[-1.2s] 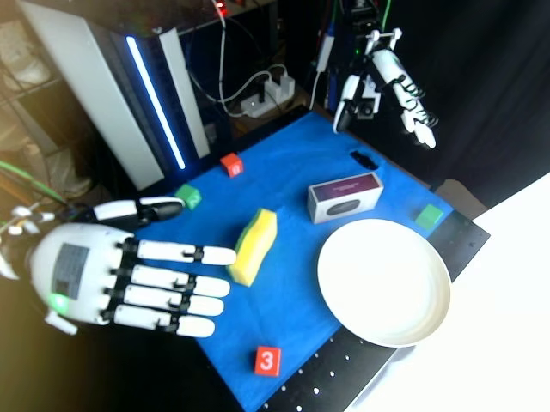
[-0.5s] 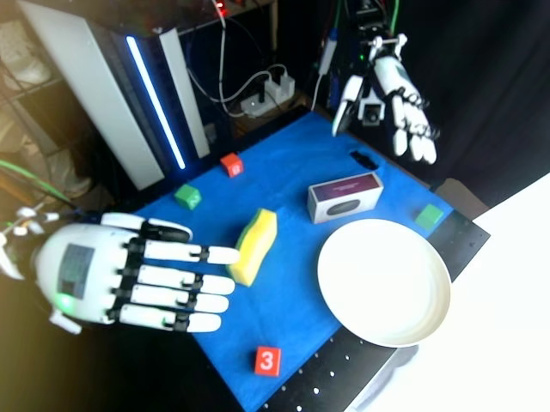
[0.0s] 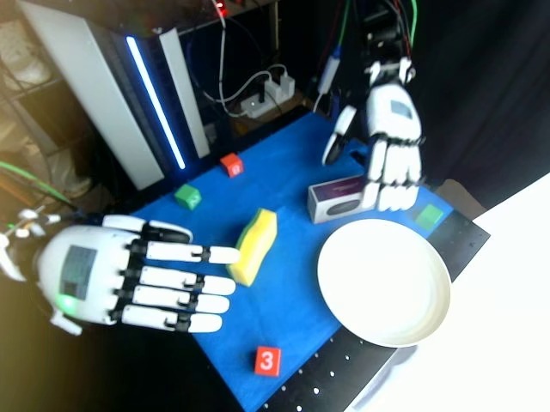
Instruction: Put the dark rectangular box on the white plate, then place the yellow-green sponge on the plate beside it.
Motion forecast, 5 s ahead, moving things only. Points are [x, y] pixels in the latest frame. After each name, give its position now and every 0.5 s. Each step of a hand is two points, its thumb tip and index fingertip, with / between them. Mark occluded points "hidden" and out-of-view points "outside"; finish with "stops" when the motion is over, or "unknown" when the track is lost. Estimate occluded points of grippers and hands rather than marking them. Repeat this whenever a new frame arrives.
dark purple and white rectangular box: [345, 197] [343, 195] [366, 184] [397, 221] [401, 263] [392, 286] stops
yellow-green sponge: [253, 247] [253, 247] [253, 247] [253, 247] [253, 247] [253, 247] [253, 247] [253, 247] [253, 247] [258, 252] [305, 242]
left robot hand: [192, 238]/[240, 255] [190, 243]/[238, 260] [192, 241]/[240, 259] [196, 244]/[245, 262] [200, 244]/[250, 264] [204, 239]/[253, 261] [210, 224]/[265, 248] [219, 219]/[280, 242] [234, 228]/[298, 247] [236, 241]/[287, 251] [281, 229]/[330, 230]
right robot hand: [326, 164]/[366, 207] [337, 175]/[363, 204] [362, 162]/[393, 179] [389, 196]/[430, 213] [395, 228]/[445, 256] [389, 234]/[448, 276] [357, 174]/[425, 193] [328, 130]/[405, 136] [305, 113]/[389, 118] [306, 114]/[387, 118] [305, 115]/[385, 120]

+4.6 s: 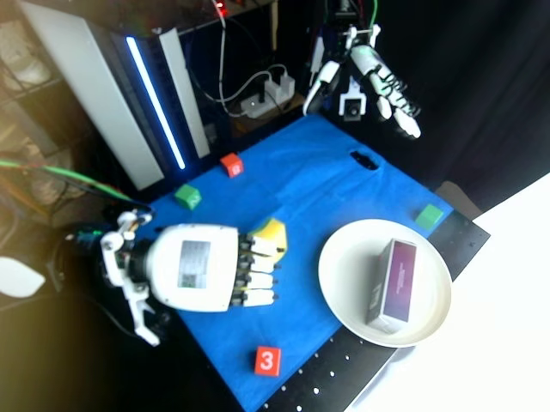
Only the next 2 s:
yellow-green sponge: [260, 253] [316, 239] [343, 248] [365, 255] [365, 254]
left robot hand: [235, 244]/[283, 251] [292, 225]/[342, 225] [317, 207]/[402, 212] [322, 189]/[427, 201] [249, 171]/[317, 195]
right robot hand: [306, 114]/[387, 118] [304, 115]/[385, 120] [303, 114]/[385, 121] [302, 111]/[388, 120] [305, 98]/[401, 109]

